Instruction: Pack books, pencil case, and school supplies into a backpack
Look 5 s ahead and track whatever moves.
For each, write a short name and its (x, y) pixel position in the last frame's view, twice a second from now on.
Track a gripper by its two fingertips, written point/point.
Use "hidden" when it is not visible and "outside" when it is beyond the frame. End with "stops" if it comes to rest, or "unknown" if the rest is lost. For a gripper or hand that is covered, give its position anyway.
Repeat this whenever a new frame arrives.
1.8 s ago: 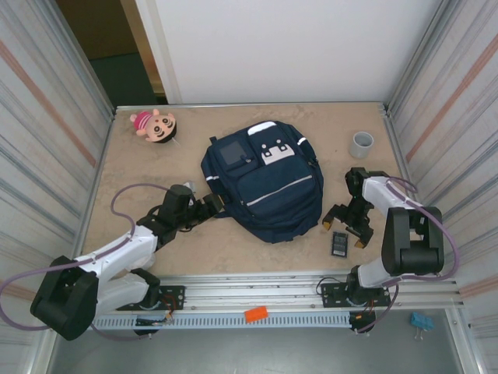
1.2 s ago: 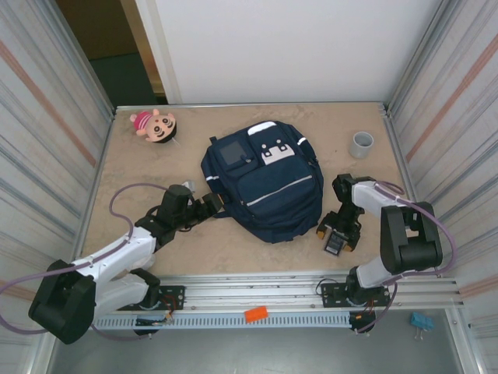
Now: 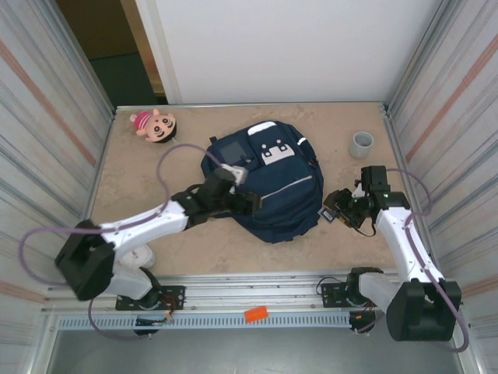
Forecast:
small flat black box: (330, 212) (323, 211) (321, 210) (327, 210) (335, 211) (340, 211) (337, 212) (337, 213) (343, 211) (342, 206) (339, 200)
robot's left gripper: (237, 191)/(257, 196) (267, 187)/(285, 203) (279, 191)/(295, 213) (276, 187)/(288, 200) (268, 183)/(285, 199) (256, 173)/(275, 187) (253, 173)/(274, 186) (249, 174)/(269, 187) (249, 174)/(269, 187) (270, 178)/(287, 198) (270, 177)/(281, 188)
robot's right gripper: (326, 205)/(336, 215) (319, 203)/(328, 213) (319, 202)/(327, 212) (320, 203)/(326, 211) (328, 204)/(350, 219) (329, 199)/(352, 210) (326, 217)/(346, 226) (327, 211)/(348, 215) (333, 211)/(346, 217) (338, 192)/(347, 202) (336, 192)/(344, 203)

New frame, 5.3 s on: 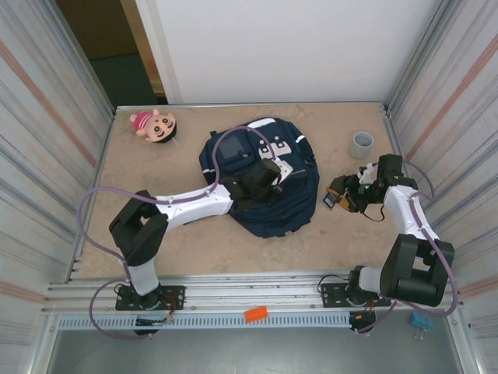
navy blue backpack: (260, 177) (259, 178) (249, 176) (254, 182) (259, 189) (262, 192) stops
small flat black box: (332, 199) (298, 199) (288, 189) (290, 194) (291, 198) (287, 201) (281, 201) (281, 203) (283, 203) (284, 203) hidden
robot's left gripper: (276, 180)/(277, 181) (277, 172)/(278, 173) (273, 172)/(275, 172) (282, 179)/(284, 179) (282, 175)/(283, 176) (285, 176)/(286, 176) (282, 176)/(283, 177) (283, 183)/(286, 184) (243, 192)/(259, 200) (241, 211)/(252, 220) (250, 224)/(251, 224)
robot's right gripper: (329, 189)/(336, 199) (297, 188)/(303, 199) (288, 178)/(293, 191) (307, 189)/(312, 201) (296, 197)/(302, 209) (289, 185)/(296, 202) (293, 179)/(300, 195) (289, 172)/(293, 181) (291, 172)/(292, 176) (291, 172)/(292, 175) (286, 180)/(292, 189)

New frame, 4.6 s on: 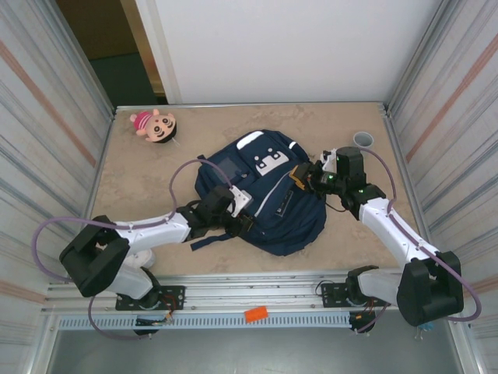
robot's left gripper: (242, 213)/(251, 220) (251, 223)/(251, 224) (251, 226)/(252, 226) (268, 232)/(270, 236) (221, 204)/(238, 217) (235, 211)/(248, 226) (249, 209)/(255, 214) (259, 214)/(260, 214) (274, 223)/(275, 224) (259, 206)/(269, 226) (260, 205)/(262, 228)
robot's right gripper: (291, 173)/(292, 175) (284, 189)/(290, 198) (273, 207)/(274, 208) (261, 195)/(261, 196) (271, 185)/(271, 185) (271, 186)/(272, 186) (271, 185)/(272, 186) (270, 184)/(271, 185) (270, 186)/(271, 187) (297, 193)/(303, 199) (305, 206)/(314, 211)

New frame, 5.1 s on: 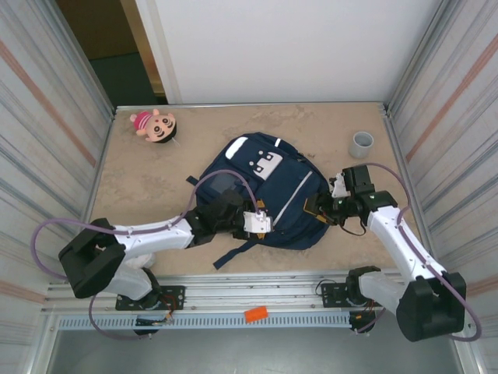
navy blue backpack: (265, 192) (265, 192) (264, 198) (260, 201) stops
robot's left gripper: (264, 205)/(265, 226) (269, 211)/(267, 226) (271, 220)/(271, 221) (275, 219)/(276, 220) (281, 215)/(281, 215) (281, 215)/(282, 215) (283, 210)/(283, 211) (282, 210)/(283, 210) (282, 210)/(282, 210) (280, 209)/(280, 209) (279, 207)/(280, 207)
robot's right gripper: (305, 207)/(314, 213) (304, 200)/(311, 206) (297, 190)/(303, 196) (304, 182)/(312, 184) (290, 227)/(299, 227) (282, 220)/(292, 220) (289, 213)/(292, 213) (287, 212)/(297, 211) (289, 213)/(298, 210) (291, 211)/(294, 210) (291, 210)/(294, 210)

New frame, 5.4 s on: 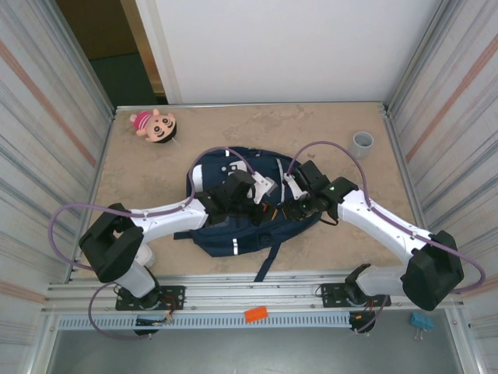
robot's left gripper: (276, 209)/(277, 209) (276, 206)/(277, 207) (273, 207)/(275, 208) (260, 205)/(271, 218) (273, 213)/(273, 213) (272, 213)/(272, 213) (271, 211)/(271, 212) (247, 200)/(261, 210) (207, 228)/(224, 224) (208, 192)/(223, 185) (224, 204)/(233, 195)
robot's right gripper: (288, 211)/(295, 207) (292, 207)/(293, 206) (289, 210)/(289, 209) (288, 211)/(288, 211) (293, 207)/(301, 208) (288, 217)/(299, 214) (292, 211)/(293, 211) (286, 216)/(287, 216) (281, 221)/(282, 221) (263, 230)/(264, 230) (257, 227)/(258, 227)

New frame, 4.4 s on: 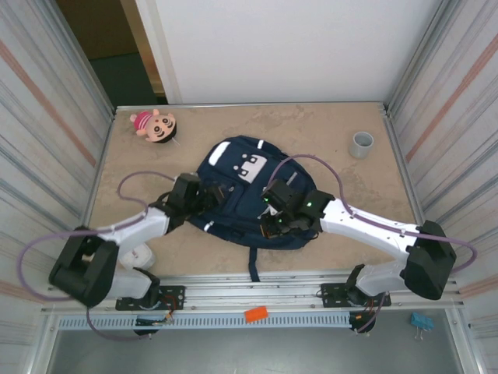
robot's left gripper: (204, 201)/(219, 193) (220, 196)/(230, 187) (243, 215)/(249, 207) (245, 208)/(246, 207) (225, 203)/(226, 202) (214, 187)/(218, 184) (214, 206)/(222, 196) (220, 212)/(225, 206) (214, 200)/(214, 199) (202, 203)/(209, 197) (232, 193)/(246, 207)
robot's right gripper: (265, 230)/(266, 230) (258, 227)/(259, 227) (256, 227)/(256, 227) (267, 223)/(267, 223) (270, 215)/(271, 215) (245, 222)/(246, 222) (241, 221)/(242, 221) (241, 223)/(242, 223) (263, 212)/(264, 212) (275, 207)/(276, 207) (275, 209)/(275, 209)

